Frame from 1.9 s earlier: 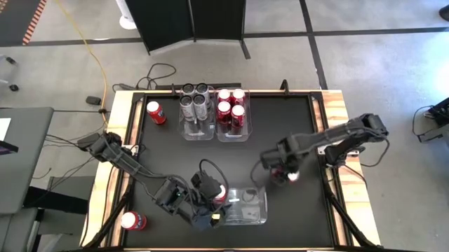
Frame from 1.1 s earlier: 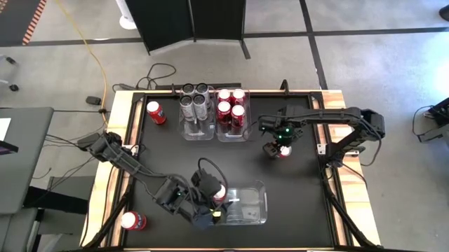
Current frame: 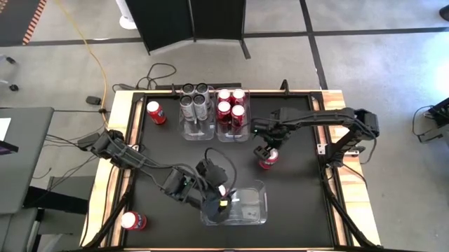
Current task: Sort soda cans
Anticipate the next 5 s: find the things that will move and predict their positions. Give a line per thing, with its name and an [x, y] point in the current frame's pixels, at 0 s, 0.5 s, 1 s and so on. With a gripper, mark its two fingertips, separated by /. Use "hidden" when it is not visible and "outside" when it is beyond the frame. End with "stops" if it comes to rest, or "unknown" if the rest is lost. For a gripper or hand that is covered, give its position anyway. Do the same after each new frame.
red soda can: [268, 158] [268, 158] [268, 158] [268, 158] [269, 157] [268, 156] [270, 154] [262, 170] [255, 185] [248, 193] [244, 196]
robot's left gripper: [226, 171]/[236, 190] [246, 148]/[252, 169] [258, 142]/[263, 162] [268, 148]/[273, 166] [269, 143]/[275, 160] [271, 145]/[275, 162] [274, 146]/[277, 159] [270, 144]/[273, 160] [259, 171]/[263, 188] [248, 186]/[252, 202] [246, 188]/[250, 203]
robot's right gripper: [263, 159]/[275, 149] [275, 150]/[285, 137] [286, 146]/[289, 144] [282, 154]/[282, 154] [282, 153]/[282, 153] [282, 154]/[282, 154] [282, 154]/[282, 154] [280, 150]/[280, 150] [280, 154]/[280, 154] [281, 162]/[281, 162] [280, 172]/[280, 172]

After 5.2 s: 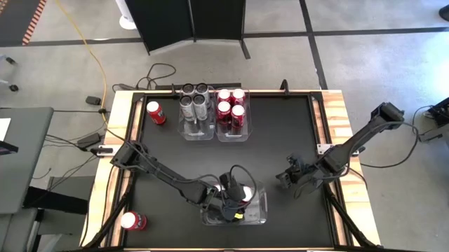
robot's left gripper: [246, 186]/[251, 203] [244, 183]/[250, 201] [241, 173]/[247, 193] [211, 159]/[220, 178] [201, 164]/[211, 182] [189, 154]/[203, 168] [169, 126]/[187, 132] [162, 104]/[179, 113] [142, 97]/[160, 101] [142, 102]/[160, 103] [146, 112]/[163, 112]
robot's right gripper: [276, 177]/[276, 177] [269, 180]/[270, 180] [263, 184]/[263, 184] [255, 193]/[255, 193] [249, 194]/[249, 194] [244, 191]/[244, 191] [247, 175]/[248, 173] [255, 148]/[256, 146] [261, 140]/[262, 137] [262, 130]/[263, 127] [264, 124]/[266, 122]

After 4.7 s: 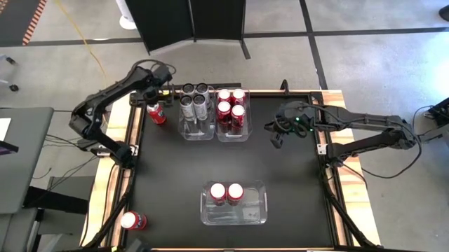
red soda can: [156, 113] [156, 113] [156, 114] [163, 122] [183, 152] [205, 188] [216, 201] [221, 203] [224, 205] stops
robot's left gripper: [146, 108]/[163, 108] [147, 111]/[164, 111] [150, 109]/[163, 110] [150, 113]/[163, 117] [183, 151]/[193, 162] [201, 185]/[209, 200] [204, 192]/[212, 206] [207, 199]/[216, 213] [208, 198]/[218, 211] [209, 200]/[219, 212] [211, 202]/[222, 217]
robot's right gripper: [264, 128]/[265, 126] [265, 123]/[266, 121] [265, 123]/[266, 121] [264, 125]/[266, 122] [264, 127]/[266, 125] [264, 128]/[265, 126] [257, 149]/[259, 148] [261, 170]/[262, 168] stops

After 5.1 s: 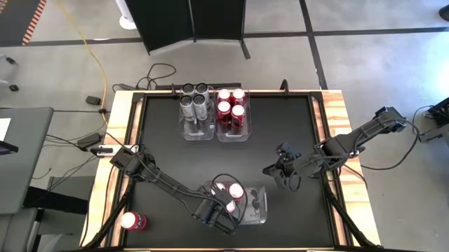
robot's left gripper: [210, 201]/[221, 216] [199, 207]/[210, 222] [162, 224]/[172, 242] [169, 220]/[172, 241] [190, 199]/[193, 218] [177, 179]/[182, 198] [151, 170]/[157, 186] [139, 199]/[145, 214] [128, 205]/[137, 223] [121, 214]/[130, 231] [128, 210]/[138, 221]
robot's right gripper: [263, 172]/[264, 170] [263, 172]/[264, 170] [263, 172]/[264, 170] [263, 172]/[264, 171] [260, 172]/[261, 170] [261, 174]/[262, 172] [261, 175]/[262, 173] [258, 165]/[259, 163] stops

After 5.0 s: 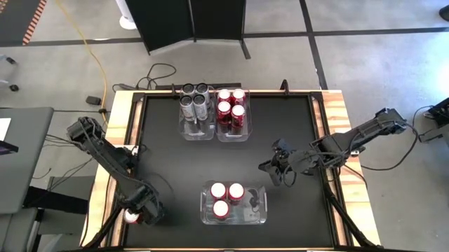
red soda can: [136, 216] [155, 190] [171, 179] [187, 167] [200, 158] [204, 159] [208, 160] [211, 161] stops
robot's left gripper: [128, 210]/[138, 221] [146, 186]/[157, 196] [165, 163]/[177, 170] [185, 158]/[196, 165] [192, 157]/[203, 165] [192, 155]/[203, 163] [198, 156]/[212, 164] [205, 153]/[219, 162] [194, 144]/[202, 160] [190, 150]/[192, 161] [201, 149]/[201, 157]
robot's right gripper: [258, 167]/[259, 165] [258, 168]/[259, 166] [257, 165]/[258, 163] [245, 163]/[247, 161] [241, 169]/[243, 167] [240, 157]/[241, 155] [240, 151]/[241, 149] [240, 155]/[241, 153] [225, 148]/[225, 144] [218, 163]/[220, 153] [213, 165]/[215, 148]

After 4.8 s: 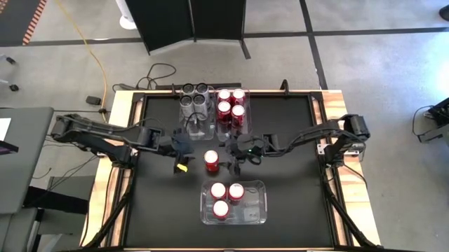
red soda can: [211, 161] [214, 161] [215, 161] [215, 160] [224, 158] [233, 165] [238, 203] [238, 206] [237, 209] stops
robot's left gripper: [195, 150]/[195, 158] [206, 150]/[206, 158] [207, 149]/[207, 157] [208, 148]/[209, 156] [204, 139]/[205, 147] [196, 134]/[197, 143] [197, 144]/[198, 152] [191, 158]/[192, 165] [195, 177]/[198, 183] [195, 189]/[199, 195] [196, 192]/[199, 198]
robot's right gripper: [216, 163]/[218, 145] [209, 164]/[212, 146] [213, 167]/[214, 151] [212, 164]/[214, 153] [219, 143]/[224, 131] [236, 172]/[237, 159] [238, 212]/[240, 197] [237, 217]/[241, 203] [233, 215]/[237, 201] [233, 218]/[237, 201] [233, 221]/[238, 201]

